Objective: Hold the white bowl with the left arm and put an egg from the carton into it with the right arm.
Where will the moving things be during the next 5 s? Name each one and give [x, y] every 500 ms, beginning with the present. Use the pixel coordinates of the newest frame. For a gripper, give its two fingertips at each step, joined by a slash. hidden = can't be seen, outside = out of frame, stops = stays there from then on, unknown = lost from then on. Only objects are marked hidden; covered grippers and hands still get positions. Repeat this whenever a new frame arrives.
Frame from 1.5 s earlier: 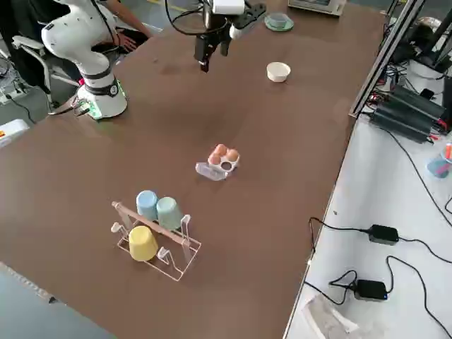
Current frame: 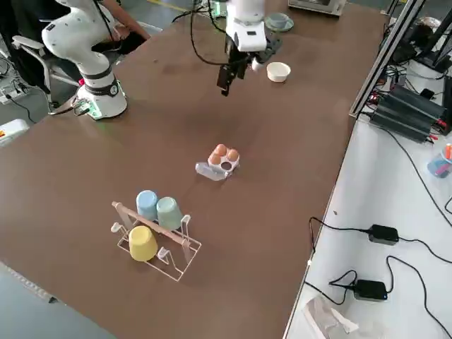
left gripper: [225, 95]/[241, 78] [228, 119]/[242, 103] [231, 142]/[243, 127] [232, 153]/[243, 138] [231, 155]/[241, 140] [230, 157]/[239, 142] [229, 159]/[238, 144] [228, 160]/[237, 146] [228, 162]/[237, 147] stops
right gripper: outside outside [299, 32]/[314, 41] [296, 36]/[311, 45] [293, 43]/[308, 52] [289, 50]/[304, 58] [286, 54]/[301, 63] [283, 59]/[298, 68] [280, 63]/[295, 71] [277, 64]/[292, 72] [275, 64]/[291, 72]

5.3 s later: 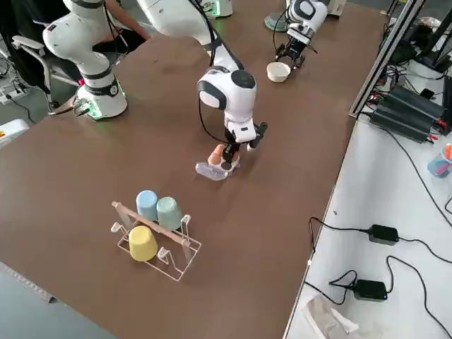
brown egg: [232, 155] [232, 155] [234, 155] [235, 155] [250, 128] [265, 102] [278, 81] [278, 77] [279, 73] [280, 71] hidden
left gripper: [227, 162]/[236, 150] [229, 161]/[234, 152] [230, 160]/[236, 151] [232, 160]/[237, 150] [247, 133]/[253, 124] [262, 107]/[268, 98] [274, 84]/[281, 76] [274, 79]/[282, 72] [274, 74]/[283, 68] [272, 77]/[282, 69] [268, 93]/[280, 80]

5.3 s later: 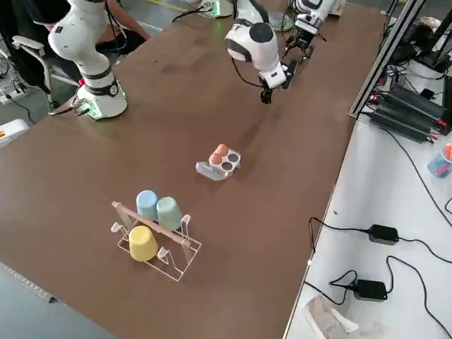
left gripper: [266, 103]/[279, 87] [250, 105]/[264, 87] [237, 102]/[252, 83] [229, 90]/[245, 73] [220, 78]/[238, 62] [222, 75]/[239, 60] [223, 73]/[241, 57] [225, 70]/[243, 54] [228, 66]/[246, 51] stops
right gripper: [282, 57]/[298, 66] [301, 33]/[316, 41] [311, 19]/[327, 27] outside outside outside outside outside outside outside outside

